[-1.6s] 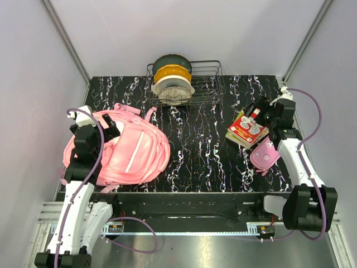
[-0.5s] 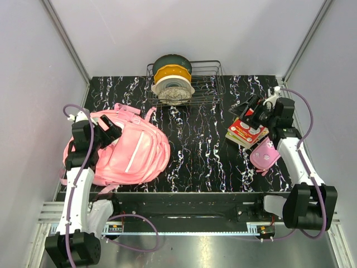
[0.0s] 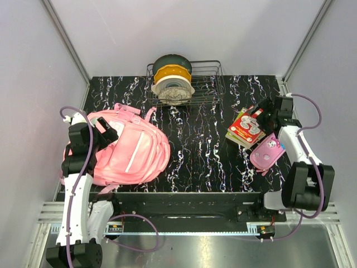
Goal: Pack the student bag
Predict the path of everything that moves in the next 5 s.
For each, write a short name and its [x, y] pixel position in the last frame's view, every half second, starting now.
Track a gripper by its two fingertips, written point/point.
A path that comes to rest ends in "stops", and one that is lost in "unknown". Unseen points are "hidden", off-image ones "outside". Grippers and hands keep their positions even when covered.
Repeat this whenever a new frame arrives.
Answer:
pink backpack: [118, 147] [118, 147] [118, 147] [118, 147] [124, 149] [134, 151] [163, 149] [193, 145] [192, 144] [188, 143] [175, 146]
robot's left gripper: [98, 141]/[115, 131] [98, 141]/[115, 131] [98, 141]/[115, 131] [97, 141]/[114, 131] [98, 141]/[115, 131] [102, 140]/[119, 130] [108, 139]/[123, 131] [131, 144]/[146, 138] [158, 165]/[173, 161] [170, 162]/[173, 161] [152, 159]/[154, 159]
robot's right gripper: [248, 113]/[259, 126] [225, 118]/[237, 127] [173, 135]/[184, 137] [160, 140]/[171, 143] [160, 142]/[167, 144] [179, 155]/[179, 155] [208, 165]/[208, 165] [232, 171]/[232, 171] [226, 170]/[226, 170] [221, 170]/[222, 170] [215, 154]/[228, 159]

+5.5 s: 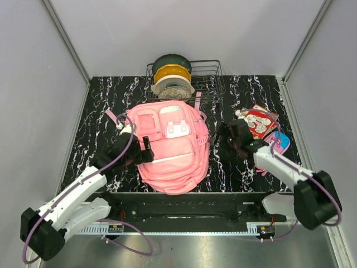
pink backpack: [168, 146] [168, 146] [172, 146] [179, 146] [182, 145] [183, 144] [183, 143] [176, 143] [179, 143] [182, 145] [182, 145]
robot's left gripper: [135, 157]/[153, 154] [139, 174]/[154, 167] [151, 171]/[155, 170] [147, 159]/[150, 159] [136, 149]/[153, 144] [144, 176]/[157, 168] [144, 163]/[145, 162] [135, 160]/[140, 157] [127, 161]/[143, 154] [144, 168]/[159, 162] [142, 168]/[158, 162]
robot's right gripper: [209, 141]/[223, 146] [196, 124]/[210, 127] [201, 128]/[201, 128] [215, 142]/[215, 142] [216, 147]/[216, 147] [216, 145]/[216, 145] [216, 148]/[216, 148] [203, 151]/[212, 155] [208, 154]/[220, 157] [210, 166]/[221, 169] [210, 169]/[220, 171]

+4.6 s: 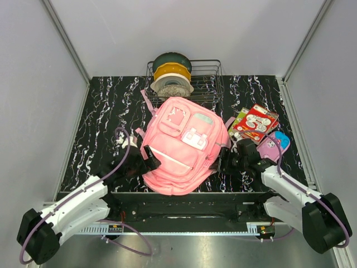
pink backpack: [184, 145] [182, 145] [177, 145] [174, 144] [171, 143] stops
robot's left gripper: [145, 169]/[160, 163] [142, 169]/[157, 162] [146, 177]/[161, 170] [148, 185]/[162, 177] [146, 174]/[147, 174] [135, 170]/[135, 170] stops
robot's right gripper: [210, 168]/[220, 171] [209, 168]/[218, 170] [208, 162]/[208, 162] [208, 161]/[208, 161] [206, 159]/[211, 160] [205, 162]/[209, 162] [200, 164]/[207, 164] [201, 165]/[202, 164] stops

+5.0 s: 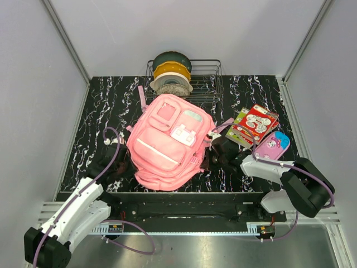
robot's left gripper: [136, 169]/[136, 169] [135, 167]/[135, 167] [125, 165]/[141, 158] [145, 157]/[162, 156] [174, 172]/[190, 174] [192, 180]/[204, 181] [194, 178]/[204, 178] [195, 175]/[204, 174] [198, 175]/[203, 174] [198, 174]/[209, 171] [198, 174]/[209, 171]
robot's right gripper: [201, 167]/[202, 167] [200, 169]/[200, 169] [191, 173]/[192, 173] [193, 163]/[203, 167] [208, 155]/[220, 163] [203, 150]/[213, 158] [203, 149]/[212, 156] [202, 150]/[212, 156] [201, 149]/[211, 156] [201, 149]/[211, 155] [206, 159]/[214, 165]

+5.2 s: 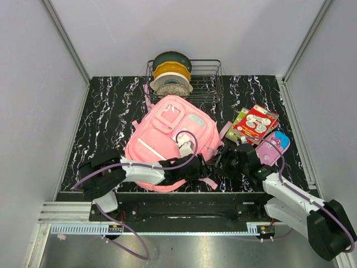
pink backpack: [170, 144] [171, 143] [172, 143] [166, 143] [158, 143] [151, 143] [151, 143] [151, 143] [154, 142] stops
robot's left gripper: [198, 174]/[210, 172] [199, 173]/[210, 170] [201, 170]/[208, 167] [204, 165]/[205, 165] [190, 170]/[192, 170] [174, 175]/[188, 173] [174, 175]/[188, 172] [172, 175]/[185, 171] [174, 176]/[179, 174] [175, 176]/[176, 176] [177, 175]/[177, 175]
robot's right gripper: [206, 163]/[214, 171] [216, 150]/[225, 159] [219, 142]/[229, 152] [219, 143]/[230, 152] [213, 147]/[224, 155] [193, 142]/[204, 148] [189, 147]/[197, 151] [193, 150]/[193, 150] [196, 153]/[196, 153] [196, 153]/[196, 153] [191, 152]/[199, 155]

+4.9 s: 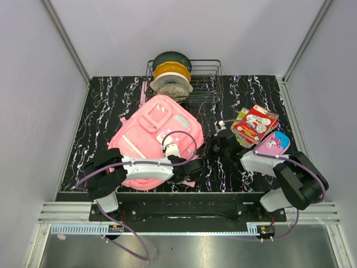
pink backpack: [155, 142] [153, 143] [153, 143] [156, 142] [158, 141] [162, 141] [164, 142] [164, 142] [163, 142] [165, 140] [167, 138]
robot's left gripper: [176, 176]/[177, 175] [178, 174]/[178, 174] [178, 175]/[179, 175] [175, 170]/[176, 170] [168, 179]/[168, 179] [173, 175]/[173, 175] [181, 171]/[182, 171] [181, 172]/[182, 172] [180, 171]/[181, 171] [172, 168]/[172, 168] [164, 174]/[164, 174]
robot's right gripper: [194, 153]/[197, 154] [193, 156]/[193, 156] [192, 156]/[193, 156] [198, 149]/[198, 149] [201, 144]/[201, 144] [205, 137]/[211, 142] [192, 154]/[198, 160] [188, 155]/[193, 161] [187, 156]/[187, 156] [195, 140]/[195, 140] [202, 134]/[205, 137]

